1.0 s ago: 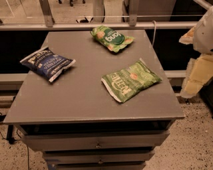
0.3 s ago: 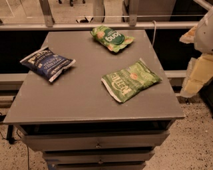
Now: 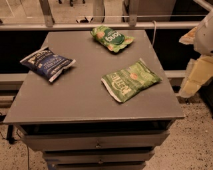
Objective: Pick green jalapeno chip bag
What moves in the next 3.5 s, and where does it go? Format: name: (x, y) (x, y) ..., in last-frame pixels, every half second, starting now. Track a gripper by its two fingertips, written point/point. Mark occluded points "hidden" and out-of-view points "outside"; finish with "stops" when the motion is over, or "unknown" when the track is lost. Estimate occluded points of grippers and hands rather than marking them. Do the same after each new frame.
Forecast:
robot gripper: (183, 96)/(180, 41) (167, 97)/(170, 52) (150, 96)/(156, 58) (141, 97)/(148, 62) (138, 95)/(141, 68) (137, 90)/(140, 70) (137, 85)/(139, 72) (137, 81)/(138, 73)

